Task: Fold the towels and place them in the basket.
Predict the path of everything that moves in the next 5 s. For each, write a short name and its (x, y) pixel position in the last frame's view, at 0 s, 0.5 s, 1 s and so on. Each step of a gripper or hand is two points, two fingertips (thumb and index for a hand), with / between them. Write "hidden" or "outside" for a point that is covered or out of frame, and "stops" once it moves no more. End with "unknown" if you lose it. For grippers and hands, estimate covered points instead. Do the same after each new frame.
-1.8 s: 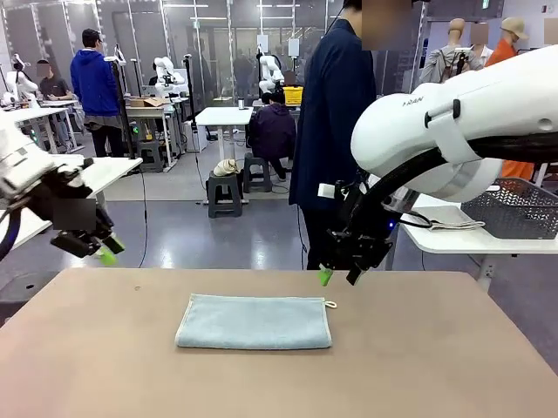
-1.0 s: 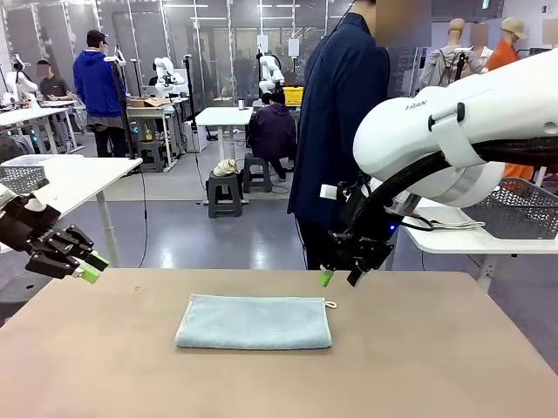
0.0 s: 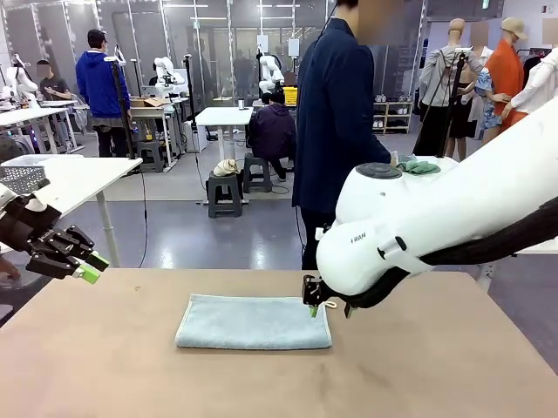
light blue towel: (255, 322) (255, 322) (255, 322) (255, 322) (255, 322) (256, 322) (257, 322) (278, 323) (293, 322) (282, 322) (261, 324)
green towel: (399, 168) (398, 168) (397, 168) (396, 173) (395, 178) (395, 181) (398, 182) (406, 183) (410, 183) hidden hidden
hand on the left: outside outside (385, 164)/(383, 171) (393, 168)/(390, 176) (401, 172)/(398, 181) (416, 171)/(416, 178) (431, 167)/(437, 172) (436, 174)/(441, 180) (436, 178)/(441, 185) outside outside
robot's right gripper: (345, 316)/(313, 314) (340, 317)/(310, 313) (335, 318)/(306, 314) (335, 324)/(306, 319) (329, 325)/(313, 322) (325, 323)/(322, 322) (323, 323)/(322, 322) (339, 322)/(338, 322) (361, 315)/(360, 315) (331, 279)/(330, 279) (264, 288)/(263, 288)

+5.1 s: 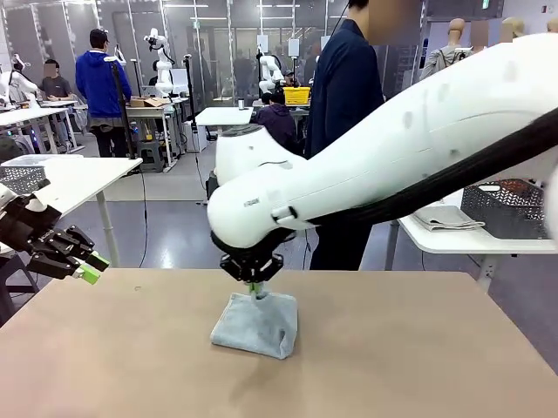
robot's right gripper: (255, 291)/(254, 291) (243, 298)/(242, 297) (239, 303)/(234, 302) (241, 298)/(225, 293) (279, 303)/(249, 298) (323, 313)/(287, 305) (313, 317)/(279, 304) (313, 317)/(279, 305) (313, 317)/(279, 305) (305, 326)/(272, 312) (303, 327)/(273, 313)

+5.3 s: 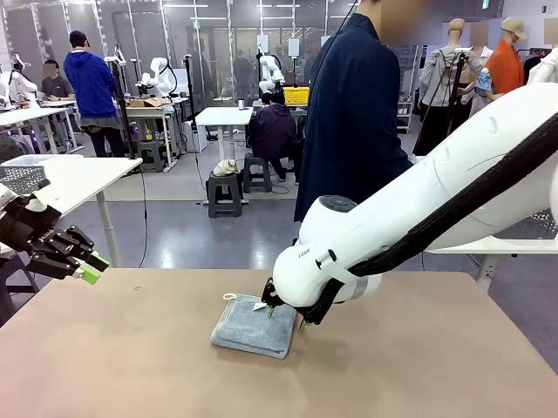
light blue towel: (256, 326) (256, 326) (257, 326) (257, 326) (259, 325) (327, 306) (405, 298) (424, 296) (429, 295) (433, 294) (434, 294)
green towel with white tag: hidden hidden (417, 166) (417, 166) (417, 166) (417, 166) (417, 166) (409, 171) (399, 176) (389, 181) (340, 191)
hand on the left: outside outside outside outside outside outside (370, 244)/(356, 250) (369, 225)/(359, 231) (369, 201)/(363, 208) (369, 177)/(367, 185) (330, 177)/(327, 184)
hand on the right: outside outside outside outside outside outside outside outside outside (366, 163)/(375, 166) (329, 169)/(336, 175)
robot's right gripper: (300, 329)/(270, 315) (287, 328)/(272, 321) (284, 327)/(280, 326) (285, 324)/(282, 323) (286, 323)/(283, 322) (352, 301)/(350, 300) (432, 294)/(430, 294) (457, 290)/(451, 289) (470, 284)/(446, 281) (507, 235)/(472, 231) (556, 239)/(509, 233)

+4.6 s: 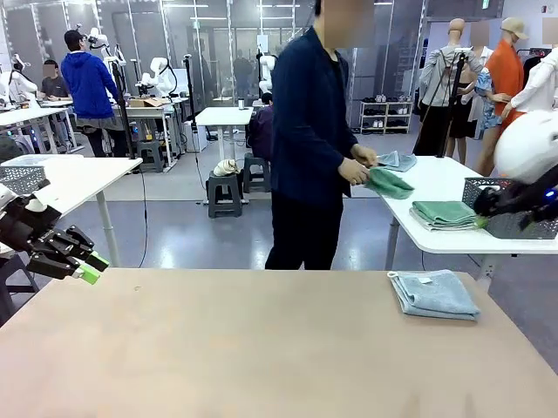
green towel with white tag: (387, 182) (328, 194) (269, 206) (287, 213) (274, 237) (276, 223) (269, 269) (261, 316) (256, 344) stops
hand on the left: (369, 172)/(368, 180) (320, 178)/(317, 185) (271, 183)/(266, 191) (269, 191)/(270, 199) (252, 201)/(252, 208) (219, 188)/(220, 201) (211, 225)/(212, 238) (204, 262)/(205, 275) (199, 282)/(199, 295) (197, 276)/(196, 292) (266, 259)/(264, 272)
hand on the right: (366, 163)/(375, 166) (320, 171)/(326, 177) (274, 179)/(277, 188) (290, 189)/(293, 198) (317, 219)/(316, 226) (328, 192)/(320, 205) (325, 226)/(319, 240) (322, 261)/(318, 276) (321, 280)/(318, 295) (320, 276)/(319, 292) (357, 235)/(368, 244)
robot's left gripper: (97, 280)/(106, 268) (97, 280)/(106, 268) (97, 280)/(106, 268) (97, 280)/(106, 268) (97, 280)/(106, 268) (97, 280)/(106, 268) (97, 280)/(106, 268) (95, 281)/(106, 267) (85, 283)/(104, 260) (86, 276)/(105, 250) (116, 260)/(135, 230)
robot's right gripper: (523, 230)/(484, 225) (554, 242)/(505, 237) (549, 245)/(501, 240) (550, 244)/(502, 239) (550, 244)/(502, 239) (550, 244)/(502, 239) (550, 244)/(502, 239) (553, 243)/(501, 238) (553, 241)/(499, 235) (548, 226)/(495, 225) (499, 178)/(460, 202)

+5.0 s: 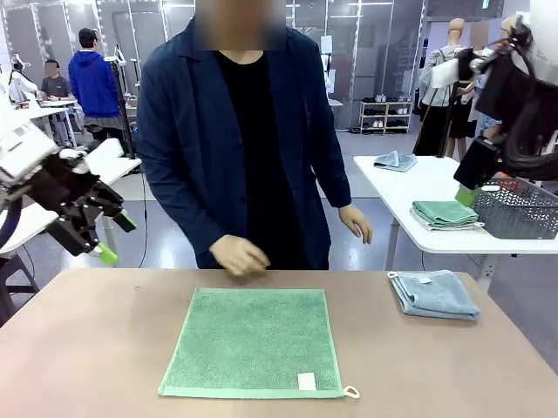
grey-blue towel: (395, 161) (395, 161) (395, 161) (395, 161) hidden hidden hidden (404, 177) (405, 183) (409, 180) (436, 163)
hand on the left: (266, 259)/(264, 272) (328, 229)/(326, 239) (365, 226)/(362, 235) (369, 253)/(355, 260) outside outside outside (403, 179)/(398, 190) (406, 181)/(402, 190) (421, 168)/(419, 176) (451, 146)/(449, 156)
hand on the right: (357, 235)/(368, 244) (346, 222)/(357, 228) (361, 189)/(365, 194) outside outside outside outside outside outside outside (420, 132)/(426, 136)
robot's left gripper: (116, 260)/(135, 230) (131, 275)/(148, 243) (130, 277)/(146, 244) (136, 281)/(151, 248) (162, 326)/(171, 289) (167, 379)/(174, 339) (162, 393)/(172, 352) (162, 398)/(173, 355) (161, 402)/(175, 359) (156, 407)/(173, 364) (156, 413)/(172, 369)
robot's right gripper: (499, 178)/(460, 202) (452, 198)/(449, 232) (456, 213)/(460, 248) (441, 218)/(450, 256) (365, 278)/(376, 327) (336, 343)/(342, 391) (330, 363)/(333, 412) (333, 365)/(336, 414) (332, 367)/(335, 415) (330, 372)/(333, 416) (331, 376)/outside

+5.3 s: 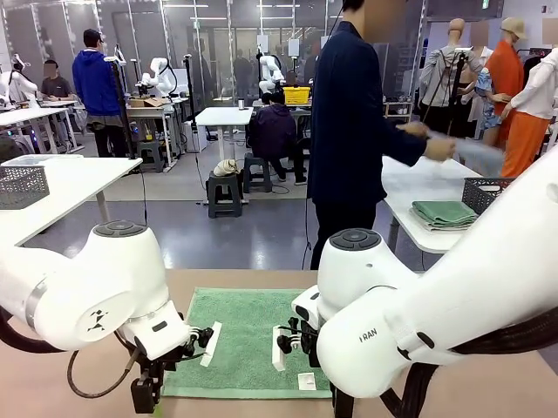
green towel with white tag: (255, 344) (255, 344) (255, 344) (255, 345) (255, 346) (255, 345) (255, 340) (255, 333) (256, 329) (256, 324) (256, 320)
grey-blue towel: (467, 152) (436, 173) (416, 184) (416, 183) (417, 183) (418, 185) (405, 176) (404, 177) hidden hidden hidden
hand on the left: (453, 144)/(452, 154) (420, 167)/(416, 178) (416, 176)/(412, 187) (442, 175)/(437, 185) (452, 184)/(446, 193) (419, 185)/(418, 193) (404, 183)/(402, 191) (397, 175)/(394, 185) (398, 173)/(395, 182) (405, 173)/(403, 182) (412, 173)/(411, 181)
hand on the right: (425, 128)/(429, 136) outside outside outside outside (401, 165)/(405, 171) (387, 158)/(399, 159) (400, 166)/(411, 165) outside outside outside
robot's left gripper: (157, 415)/(173, 372) (164, 412)/(178, 373) (169, 404)/(177, 382) (174, 391)/(176, 387) (175, 389)/(175, 387) (176, 384)/(176, 383) (178, 372)/(178, 370) (180, 357)/(180, 356) (180, 359)/(180, 357) (182, 334)/(182, 333) (190, 308)/(190, 307)
robot's right gripper: (332, 376)/outside (332, 379)/outside (331, 390)/(333, 413) (331, 393)/(331, 402) (330, 394)/(330, 396) (330, 393)/(330, 395) (332, 383)/(332, 385) (334, 359)/(334, 361) (335, 360)/(335, 362) (333, 340)/(333, 342) (323, 313)/(324, 315)

